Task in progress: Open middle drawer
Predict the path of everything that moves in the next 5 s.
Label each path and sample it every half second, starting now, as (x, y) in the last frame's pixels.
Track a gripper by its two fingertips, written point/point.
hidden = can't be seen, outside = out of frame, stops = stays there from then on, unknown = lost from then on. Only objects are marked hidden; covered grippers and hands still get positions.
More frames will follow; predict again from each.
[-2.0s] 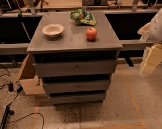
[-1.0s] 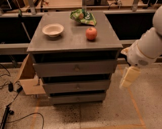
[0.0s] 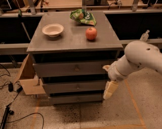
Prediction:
robot gripper: (103, 67)/(105, 98) (95, 75)/(99, 103) (91, 79)/(96, 105) (92, 79)/(97, 103) (93, 78)/(98, 102) (93, 77)/(99, 100) (94, 77)/(100, 99) (94, 77)/(100, 99) (94, 78)/(100, 98) (94, 78)/(98, 94) (94, 79)/(96, 90)

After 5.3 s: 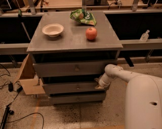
robot gripper: (94, 79)/(95, 88) (94, 79)/(95, 88) (94, 80)/(95, 88) (95, 84)/(96, 89) (95, 84)/(97, 91) (96, 79)/(99, 95) (98, 73)/(102, 97) (97, 75)/(101, 99) (96, 77)/(101, 99) (96, 78)/(101, 100) (95, 79)/(100, 101)

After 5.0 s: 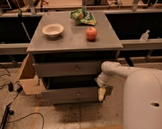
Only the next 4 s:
gray wooden drawer: (77, 89) (77, 89) (77, 89) (77, 90) (77, 93) stops
robot gripper: (95, 79)/(100, 101) (94, 82)/(100, 100) (95, 84)/(98, 98) (95, 89)/(97, 96) (96, 95)/(97, 101) (96, 95)/(97, 101) (96, 95)/(97, 101) (98, 88)/(101, 101) (101, 80)/(104, 101)

